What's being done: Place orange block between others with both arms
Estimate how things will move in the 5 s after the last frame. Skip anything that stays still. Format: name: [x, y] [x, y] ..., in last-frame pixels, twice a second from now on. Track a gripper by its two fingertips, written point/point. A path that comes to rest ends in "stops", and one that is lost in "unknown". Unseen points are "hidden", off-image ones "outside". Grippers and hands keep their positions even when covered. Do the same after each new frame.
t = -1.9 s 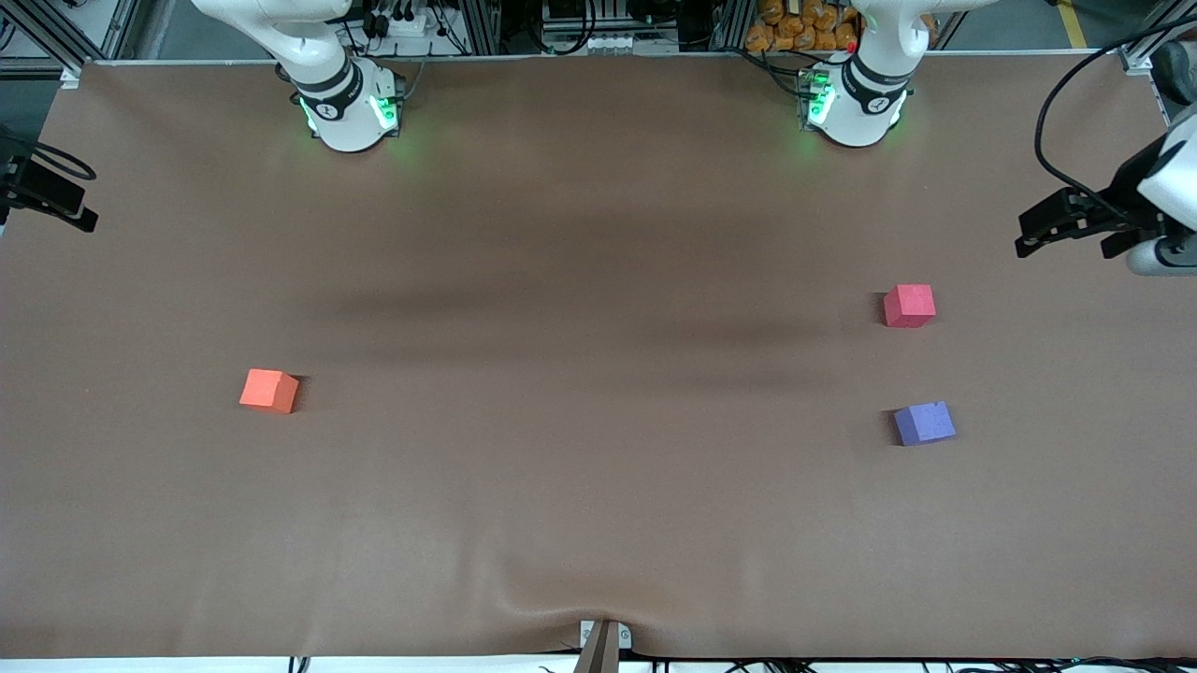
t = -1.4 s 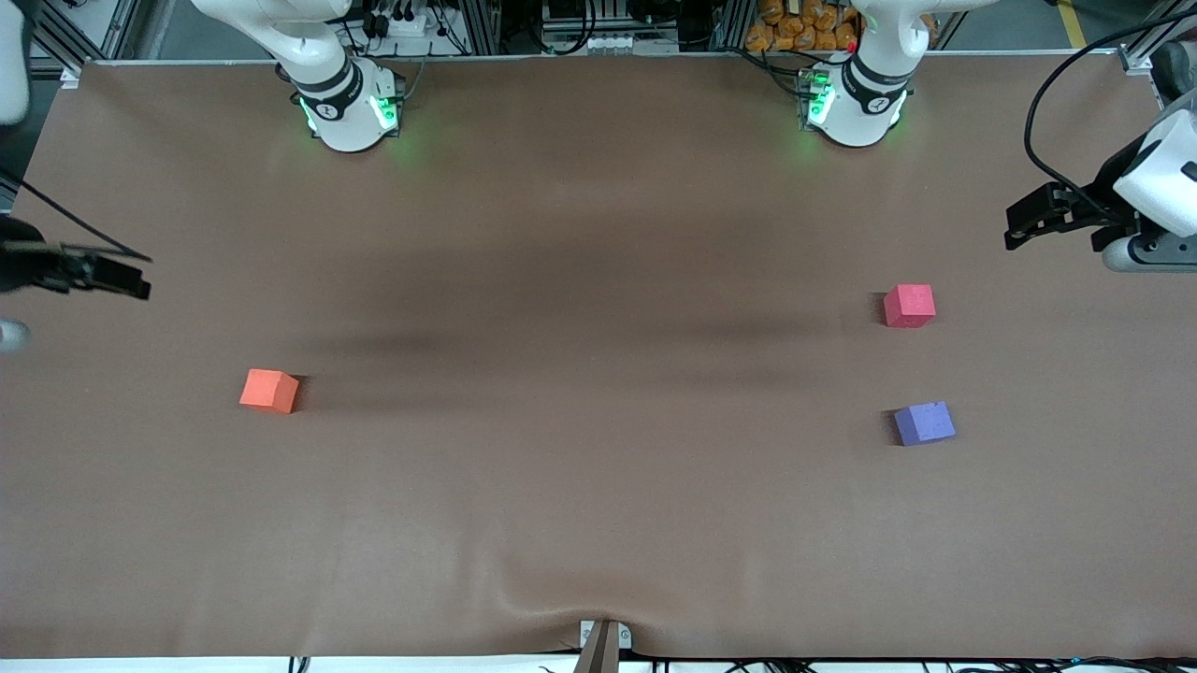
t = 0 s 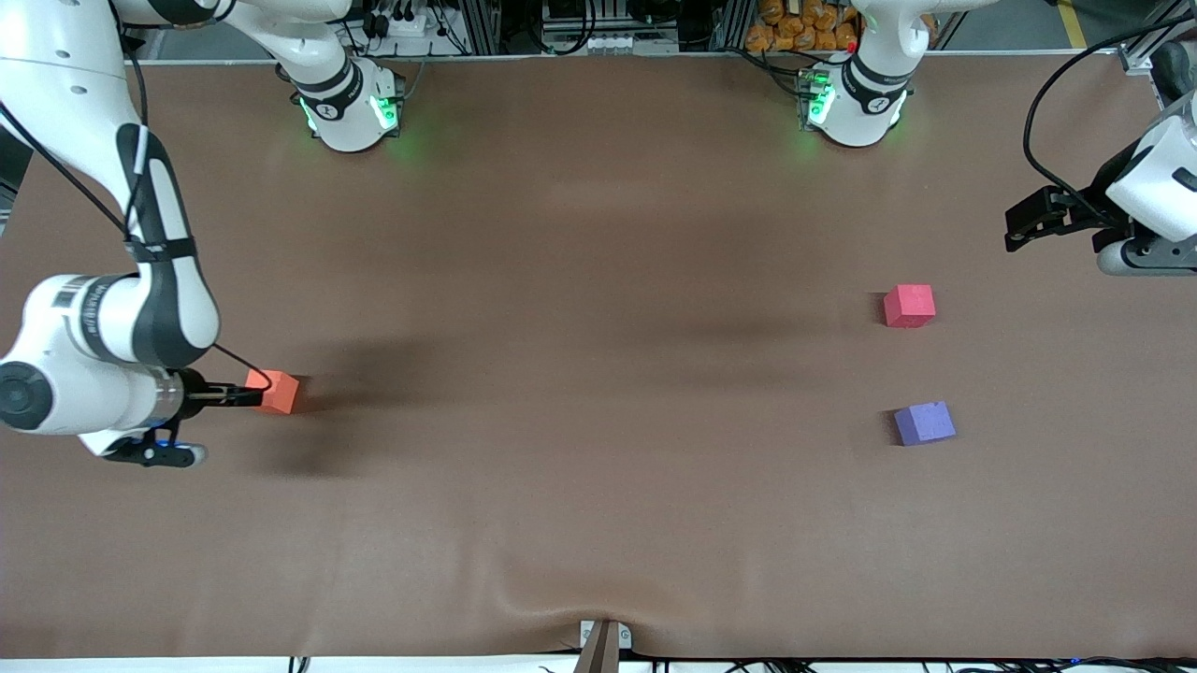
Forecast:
orange block: [269, 391] [269, 391] [269, 391] [268, 395] [313, 390] [381, 381] [454, 365] [530, 347] [598, 331] [609, 332] [617, 333]
robot's right gripper: [203, 390]/[256, 395] [234, 385]/[283, 389] [244, 384]/[292, 388] [257, 387]/[285, 389] [253, 397]/[282, 395] [337, 400]/[367, 390] [484, 371]/[510, 353] [540, 359]/[566, 345] [576, 334]/[604, 329] [601, 326]/[628, 325] [599, 326]/[636, 324]

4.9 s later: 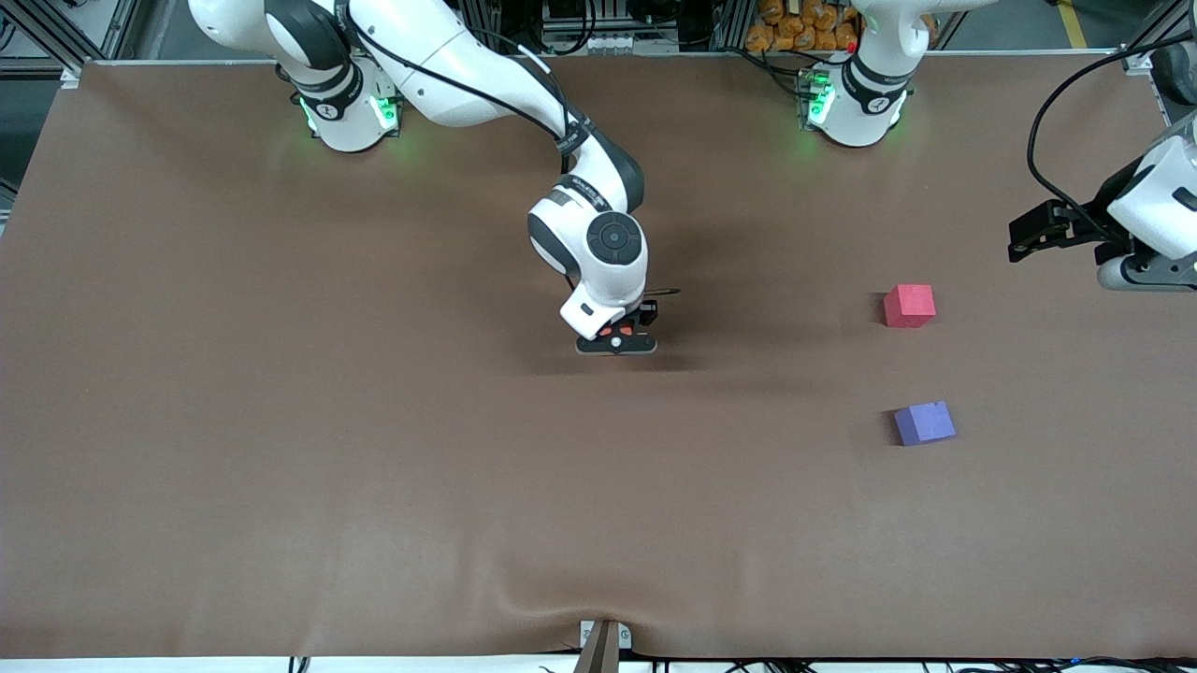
orange block: [617, 333] [617, 333] [617, 333] [617, 333] [617, 333] [617, 333] [617, 333] [617, 333] [617, 333] [617, 336] [664, 355]
robot's left gripper: [1013, 256]/[1093, 258] [1015, 256]/[1094, 258] [998, 260]/[1077, 264] [896, 290]/[964, 294] [719, 303]/[781, 305] [605, 334]/[659, 329] [591, 329]/[642, 327] [592, 328]/[640, 326] [599, 334]/[635, 332] [601, 336]/[628, 335] [633, 356]/[664, 352]
robot's right gripper: [600, 328]/[629, 327] [602, 324]/[651, 322] [574, 351]/[627, 350] [490, 391]/[545, 387] [331, 398]/[391, 387] [173, 345]/[239, 336] [102, 258]/[174, 254] [87, 233]/[159, 233] stops

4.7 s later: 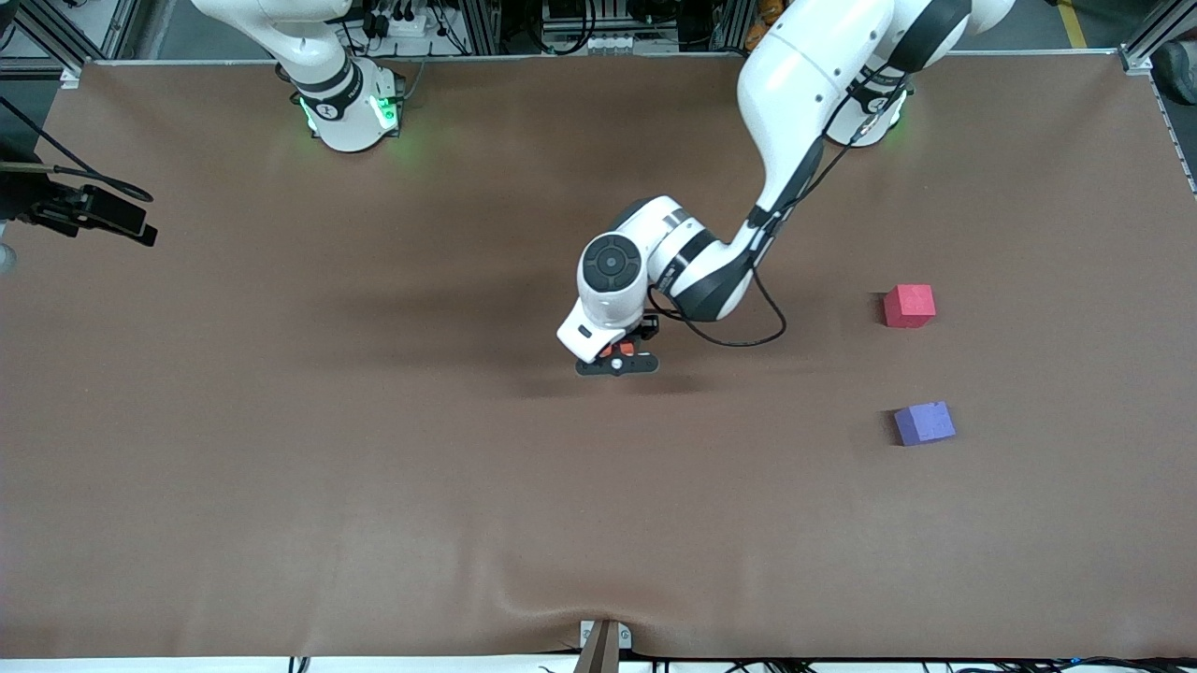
orange block: [617, 338] [695, 367] [773, 372] [851, 376] [915, 380] [915, 380] [920, 378] [924, 376] [916, 380] [927, 364] [922, 359]
robot's left gripper: [602, 341]/[629, 340] [679, 366]/[712, 359] [800, 381]/[834, 372] [890, 384]/[925, 377] [906, 383]/[941, 379] [906, 383]/[941, 378] [909, 381]/[944, 377] [914, 379]/[948, 376] [905, 383]/[935, 381] [919, 368]/[947, 366] [912, 360]/[939, 359]

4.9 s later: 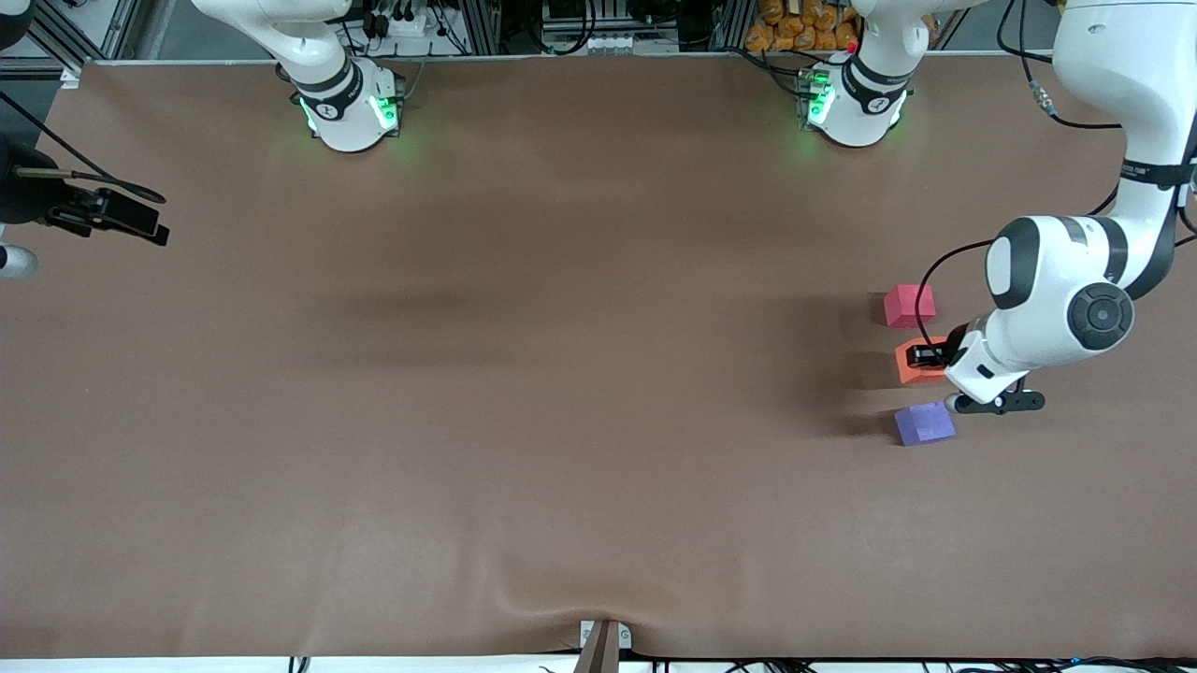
robot's left gripper: [913, 362]/[941, 360] [911, 361]/[938, 360] [912, 364]/[938, 363] [905, 365]/[931, 364] [904, 364]/[930, 364] [904, 364]/[932, 364] [901, 370]/[951, 370] [935, 374]/[991, 373] [1010, 354]/[1082, 351] [1033, 308]/[1112, 304] [1030, 277]/[1109, 275]

